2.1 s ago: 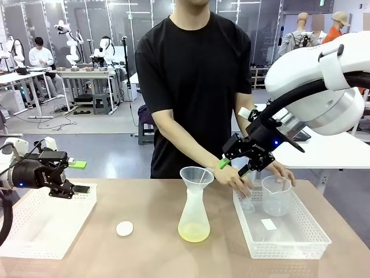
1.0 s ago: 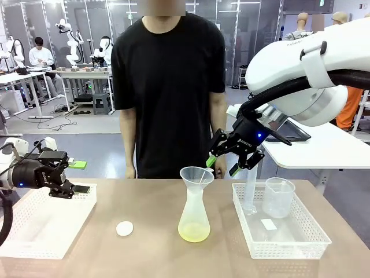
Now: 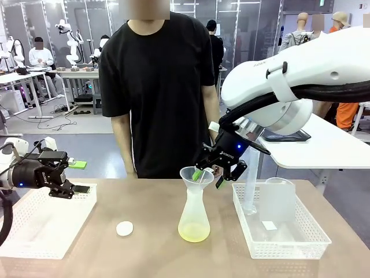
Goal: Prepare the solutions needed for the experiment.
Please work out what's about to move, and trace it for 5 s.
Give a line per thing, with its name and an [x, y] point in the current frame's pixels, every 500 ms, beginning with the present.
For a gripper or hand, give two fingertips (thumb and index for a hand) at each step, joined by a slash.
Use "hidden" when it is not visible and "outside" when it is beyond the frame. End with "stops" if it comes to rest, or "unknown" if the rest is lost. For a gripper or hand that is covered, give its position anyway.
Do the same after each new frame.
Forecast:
clear plastic funnel: [197, 182] [197, 182] [196, 182] [194, 181] [193, 180] [195, 173] [196, 163] [201, 155] [223, 162] [245, 169] [261, 175]
hand on the right: [214, 171]/[216, 177] [217, 173]/[220, 178] outside outside outside [220, 178]/[225, 182] stops
robot's right gripper: [216, 188]/[195, 179] [212, 189]/[197, 182] [204, 187]/[203, 186] [204, 187]/[203, 186] [203, 186]/[202, 185] [205, 178]/[204, 177] [207, 168]/[206, 168] [212, 161]/[211, 161] [219, 162]/[218, 162] [251, 173]/[250, 172] [271, 180]/[271, 180]

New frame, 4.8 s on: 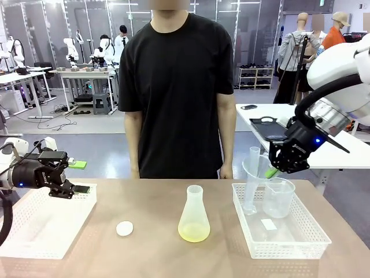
clear plastic funnel: [258, 173] [262, 179] [266, 193] [268, 213] [270, 223] [272, 223] [272, 220] [273, 218] stops
conical flask with yellow liquid: [194, 215] [194, 215] [194, 215] [194, 215] [194, 215] [194, 215] [194, 215] [180, 197] [179, 192] [181, 181] [184, 172]
white screw cap: [124, 228] [124, 228] [124, 228] [124, 228] [124, 228] [124, 228] [124, 228] [124, 228] [124, 228] [124, 228] [155, 173]
hand on the left: outside outside outside outside outside outside outside outside [142, 166]/[138, 170] [137, 200]/[132, 211] [158, 168]/[157, 181]
hand on the right: [221, 178]/[226, 182] [221, 178]/[226, 182] [221, 178]/[226, 182] [221, 178]/[226, 182] [209, 171]/[212, 178] [196, 178]/[200, 193] [192, 186]/[198, 203] [183, 168]/[178, 183] [182, 164]/[178, 179] [185, 153]/[182, 167] [186, 145]/[183, 157]
robot's right gripper: [267, 177]/[266, 177] [272, 182]/[271, 181] [275, 198]/[274, 198] [283, 208]/[277, 206] [286, 207]/[271, 200] [287, 207]/[270, 199] [287, 207]/[270, 199] [287, 207]/[270, 199] [282, 187]/[269, 173] [268, 168]/[265, 149] [266, 171]/[266, 151]

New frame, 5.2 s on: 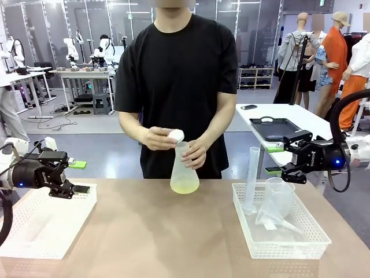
conical flask with yellow liquid: [184, 170] [182, 165] [178, 165] [180, 169] [177, 182] [164, 203] [154, 221] stops
white screw cap: [176, 136] [177, 140] [176, 141] [176, 145] [173, 156] [161, 178] [151, 195] stops
hand on the left: [175, 131]/[176, 142] [179, 136]/[181, 141] [184, 131]/[175, 136] [174, 140]/[177, 139] [176, 152]/[172, 161] [167, 171]/[156, 179] [158, 186]/[143, 192] [150, 184]/[139, 190] [142, 181]/[135, 187] [145, 179]/[140, 186] [164, 180]/[159, 186]
hand on the right: [186, 144]/[182, 155] [180, 142]/[175, 149] [181, 142]/[174, 152] [182, 144]/[178, 155] [180, 151]/[192, 168] [201, 163]/[208, 173] [218, 173]/[220, 177] [217, 170]/[219, 174] [215, 168]/[217, 172] [217, 164]/[218, 168] [222, 158]/[221, 162]

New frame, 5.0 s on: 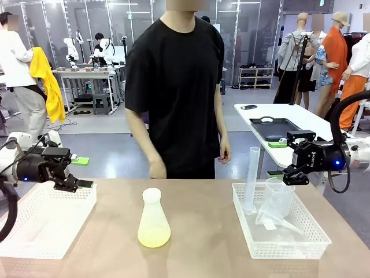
clear plastic funnel: [273, 217] [273, 217] [273, 215] [268, 193] [262, 146] [268, 121] [278, 121] stops
white perforated basket: [280, 221] [280, 221] [279, 220] [272, 195] [262, 147] [267, 124] [277, 123] stops
clear graduated cylinder: [251, 181] [251, 181] [251, 180] [248, 160] [246, 124] [254, 109] [266, 109] stops
clear plastic beaker: [278, 197] [278, 197] [278, 197] [274, 176] [266, 136] [269, 117] [279, 117] stops
hand on the left: [164, 180]/[159, 186] [229, 205]/[232, 217] [271, 225]/[279, 238] [270, 203]/[273, 213] [262, 149]/[260, 158] [271, 128]/[270, 135] [283, 126]/[281, 133] [286, 126]/[283, 135] [287, 126]/[283, 135] [288, 127]/[284, 135] [292, 127]/[288, 134]
hand on the right: [222, 158]/[221, 162] [234, 164]/[232, 170] [247, 171]/[248, 177] [253, 160]/[260, 165] [250, 126]/[256, 132] [256, 110]/[261, 114] [262, 110]/[268, 114] [261, 112]/[268, 116] [261, 114]/[268, 116] [261, 114]/[268, 116] outside
robot's left gripper: [88, 165]/[92, 186] [98, 154]/[105, 159] [103, 159]/[111, 160] [112, 161]/[119, 157] [128, 172]/[138, 159] [127, 172]/[137, 158] [131, 180]/[142, 165] [132, 194]/[147, 180] [135, 199]/[152, 185] [135, 204]/[154, 189] [141, 211]/[160, 198]

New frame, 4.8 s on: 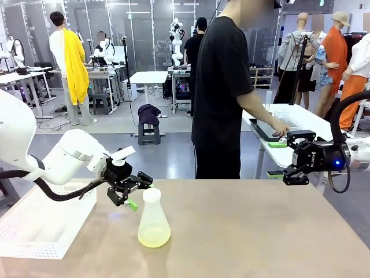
conical flask with yellow liquid: [154, 221] [154, 221] [154, 221] [154, 221] [154, 221] [154, 221] [153, 221] [152, 220] [150, 220] [136, 208] [113, 189]
white screw cap: [151, 195] [151, 195] [151, 195] [151, 195] [151, 195] [151, 195] [151, 194] [150, 194] [149, 193] [136, 181] [114, 162]
hand on the left: [290, 127]/[286, 135] [295, 127]/[293, 134] stops
robot's left gripper: [138, 209]/[157, 195] [144, 209]/[163, 195] [146, 211]/[167, 198] [150, 213]/[171, 201] [152, 212]/[173, 201] [146, 214]/[169, 203] [147, 215]/[166, 205] [155, 214]/[163, 209] [156, 212]/[163, 209] [156, 207]/[162, 204] [139, 183]/[145, 180]

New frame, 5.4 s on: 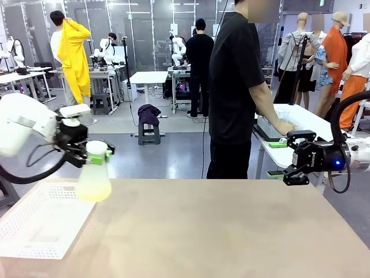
conical flask with yellow liquid: [94, 174] [57, 172] [45, 181] [50, 193] [54, 201] [57, 203] [58, 203] stops
white screw cap: [97, 147] [53, 143] [38, 153] [41, 167] [48, 176] [51, 179] stops
robot's left gripper: [111, 167]/[116, 164] [66, 155]/[71, 152] [50, 165]/[56, 161] [57, 178]/[61, 174] [64, 187]/[68, 183] [66, 190]/[71, 184] [60, 194]/[71, 180] [46, 195]/[59, 180] [37, 193]/[49, 179] stops

